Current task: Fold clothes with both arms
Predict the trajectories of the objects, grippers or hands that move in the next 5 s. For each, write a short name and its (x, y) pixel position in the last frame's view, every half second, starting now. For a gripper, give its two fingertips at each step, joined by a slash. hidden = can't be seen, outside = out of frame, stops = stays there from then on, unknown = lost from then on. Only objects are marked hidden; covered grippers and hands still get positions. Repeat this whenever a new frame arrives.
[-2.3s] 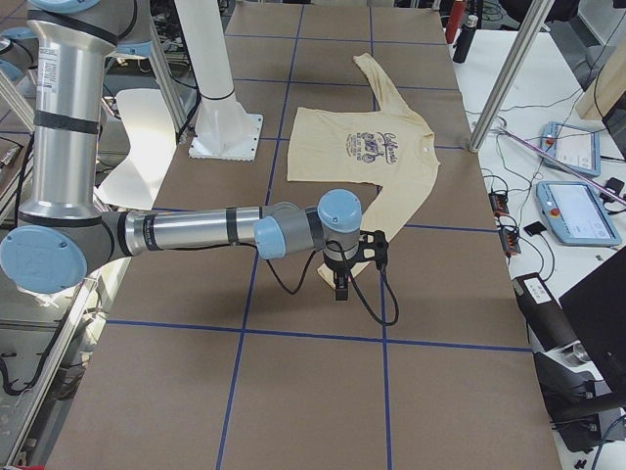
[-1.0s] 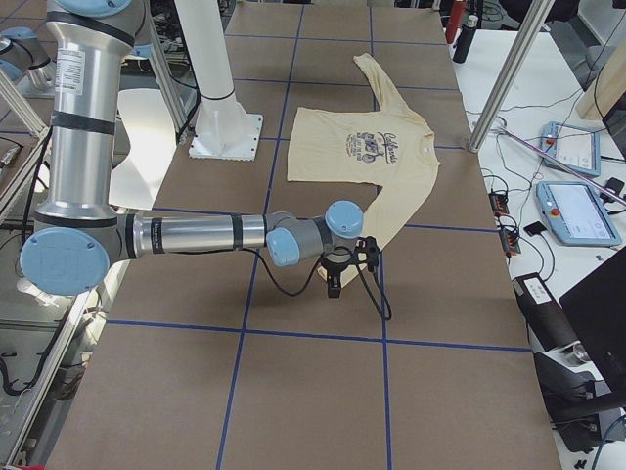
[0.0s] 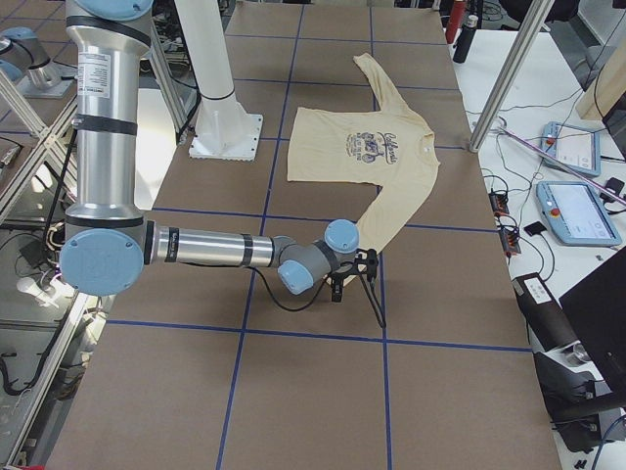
robot's right gripper: (338, 269)/(336, 296) (334, 272)/(332, 298) (336, 278)/(334, 288) (337, 276)/(334, 287) (338, 271)/(334, 291) (340, 276)/(336, 295) (339, 279)/(336, 293) (338, 283)/(338, 284) (354, 232)/(354, 232) (384, 155)/(384, 155) (397, 108)/(397, 108)

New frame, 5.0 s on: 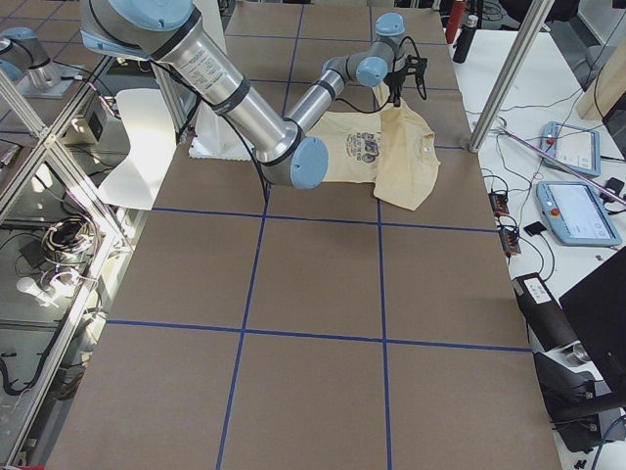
robot's left gripper: outside outside outside (359, 2)/(354, 7) (376, 23)/(372, 31) (374, 43)/(371, 48) (368, 50)/(365, 54) (366, 51)/(364, 55) (366, 53)/(364, 56) stops
robot's right gripper: (397, 107)/(397, 107) (396, 90)/(396, 90) (397, 82)/(396, 84) (397, 74)/(392, 88) (385, 93)/(378, 111) (378, 109)/(371, 128) (376, 113)/(370, 132) (375, 115)/(368, 134) stops

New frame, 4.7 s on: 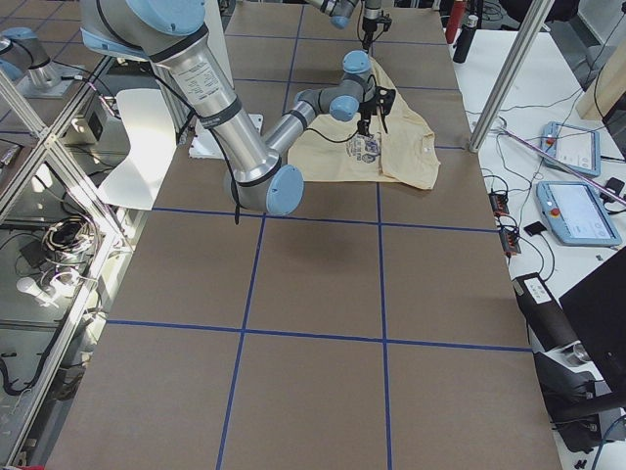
robot's left gripper: (366, 55)/(365, 57) (371, 56)/(371, 56) (375, 79)/(375, 79) (392, 112)/(392, 112) (393, 133)/(393, 133) (394, 146)/(394, 146) (391, 154)/(391, 154) (392, 145)/(400, 147) (380, 117)/(387, 118) (373, 96)/(377, 97) (372, 94)/(375, 96)
robot's right gripper: (375, 116)/(368, 136) (375, 127)/(369, 148) (376, 168)/(372, 190) (369, 205)/(367, 228) (366, 213)/(363, 237) (366, 214)/(363, 237) (366, 213)/(364, 236) (363, 195)/(358, 217) (330, 161)/(319, 180) (299, 163)/(285, 179) (294, 168)/(280, 181)

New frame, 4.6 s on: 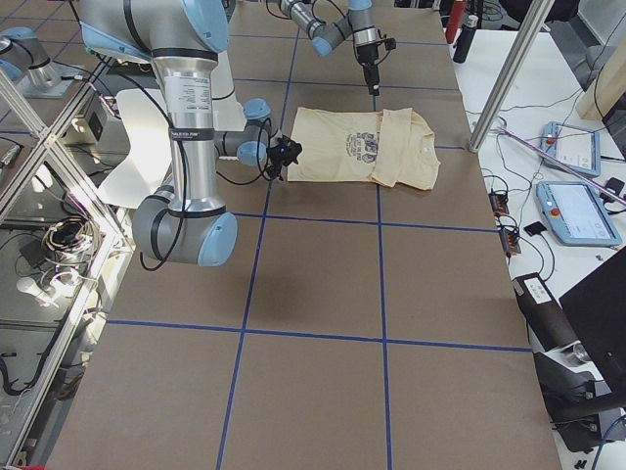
robot's left gripper: (373, 95)/(376, 97) (372, 94)/(375, 96) (372, 94)/(375, 96) (372, 94)/(375, 96) (372, 94)/(375, 96) (371, 94)/(375, 96) (352, 90)/(356, 92) (318, 100)/(323, 106) (305, 105)/(309, 111) (301, 106)/(305, 112) (299, 107)/(302, 112)
robot's right gripper: (297, 164)/(283, 180) (294, 169)/(280, 182) (293, 172)/(281, 183) (291, 175)/(282, 184) (290, 177)/(285, 183) (290, 179)/(290, 179) (290, 176)/(290, 176) stops

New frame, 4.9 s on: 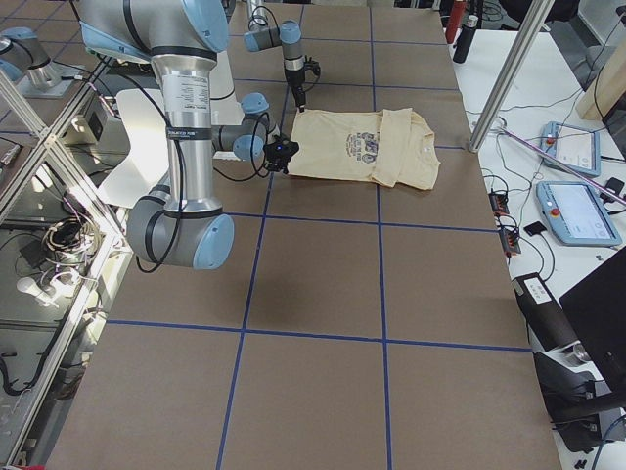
cream long-sleeve printed shirt: (366, 147) (361, 145) (356, 143) (351, 142) (348, 144) (346, 145) (354, 146) (363, 148) (365, 149) stops
robot's left gripper: (299, 107)/(302, 112) (299, 109)/(301, 112) (293, 105)/(293, 105) (282, 95)/(282, 95) (272, 88)/(272, 88) (309, 83)/(309, 83) (355, 84)/(355, 84) (376, 91)/(376, 91) (392, 104)/(393, 104) (397, 108)/(397, 108) (397, 109)/(397, 109)
robot's right gripper: (286, 173)/(286, 173) (286, 173)/(286, 173) (286, 171)/(286, 171) (267, 160)/(267, 160) (256, 149)/(256, 149) (295, 148)/(295, 148) (349, 154)/(349, 154) (379, 163)/(379, 163) (392, 177)/(392, 177) (397, 184)/(397, 184) (401, 184)/(401, 184)

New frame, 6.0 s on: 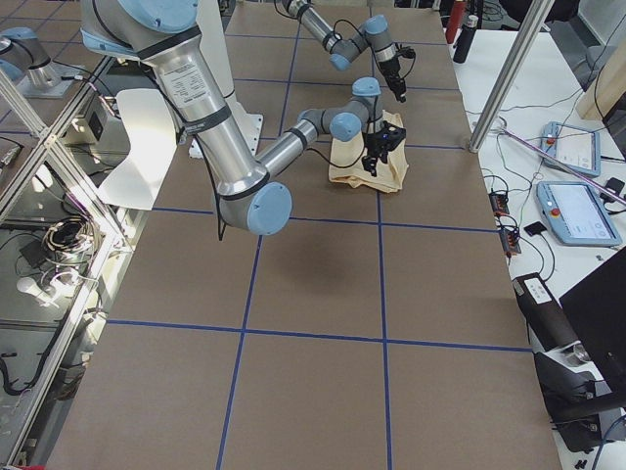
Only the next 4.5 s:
cream long-sleeve printed shirt: (368, 150) (368, 150) (368, 150) (367, 150) (361, 152) (355, 154) (330, 163) (310, 166) (301, 167) (301, 167)
robot's left gripper: (400, 101)/(403, 102) (398, 94)/(401, 95) (398, 93)/(401, 94) (397, 92)/(400, 94) (396, 93)/(399, 94) (396, 93)/(399, 94) (392, 93)/(395, 95) (376, 98)/(379, 99) (347, 104)/(351, 104) (323, 118)/(327, 120)
robot's right gripper: (386, 164)/(376, 176) (343, 161)/(330, 174) (337, 167)/(324, 179) (342, 173)/(330, 183) (339, 175)/(334, 179) (313, 173)/(312, 173) (265, 166)/(264, 166) (239, 160)/(235, 162) (265, 150)/(248, 158) (334, 140)/(314, 152)

